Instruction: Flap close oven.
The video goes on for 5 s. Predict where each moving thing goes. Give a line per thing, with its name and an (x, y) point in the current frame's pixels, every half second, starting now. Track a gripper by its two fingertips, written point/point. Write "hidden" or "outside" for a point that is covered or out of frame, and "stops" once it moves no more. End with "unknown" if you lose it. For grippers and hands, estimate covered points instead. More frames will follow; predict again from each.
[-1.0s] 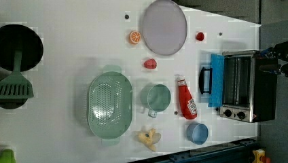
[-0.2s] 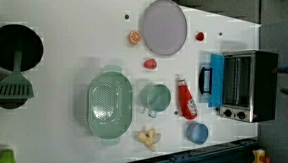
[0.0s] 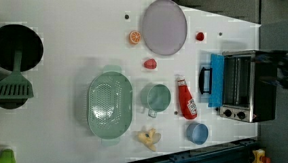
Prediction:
blue oven door with black handle: (215, 81) (215, 81) (215, 81) (215, 81) (215, 81) (215, 81) (216, 81) (224, 82) (235, 82) (238, 82) (238, 82)
robot gripper: (252, 59)/(261, 80) (207, 66)/(210, 68) (201, 63)/(203, 65) (200, 66)/(202, 68) (202, 67)/(204, 70) (205, 67)/(207, 70) (209, 65)/(211, 67) (220, 61)/(222, 63) (237, 58)/(240, 61) (246, 57)/(247, 60) (246, 56)/(248, 59)

